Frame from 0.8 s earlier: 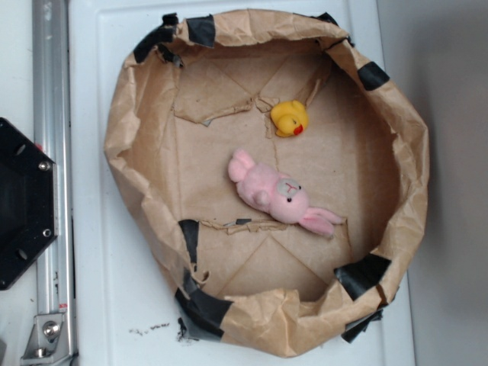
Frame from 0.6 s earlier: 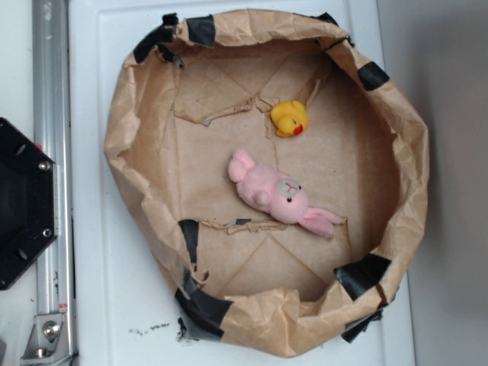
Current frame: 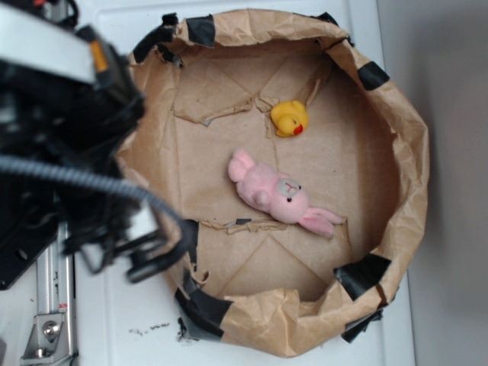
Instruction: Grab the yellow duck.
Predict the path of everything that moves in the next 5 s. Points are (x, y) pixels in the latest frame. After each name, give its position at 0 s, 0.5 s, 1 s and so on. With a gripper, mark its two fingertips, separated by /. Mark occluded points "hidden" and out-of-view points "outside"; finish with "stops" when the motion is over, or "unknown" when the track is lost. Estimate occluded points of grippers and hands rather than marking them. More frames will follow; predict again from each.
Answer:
black robot gripper: (126, 213)/(80, 145) (244, 174)/(198, 114) (276, 151)/(233, 95) (276, 151)/(233, 95) (299, 131)/(255, 85) (302, 139)/(264, 97) (308, 137)/(271, 96) (304, 133)/(268, 92) (316, 128)/(281, 88) (315, 161)/(283, 120) (316, 177)/(287, 135)

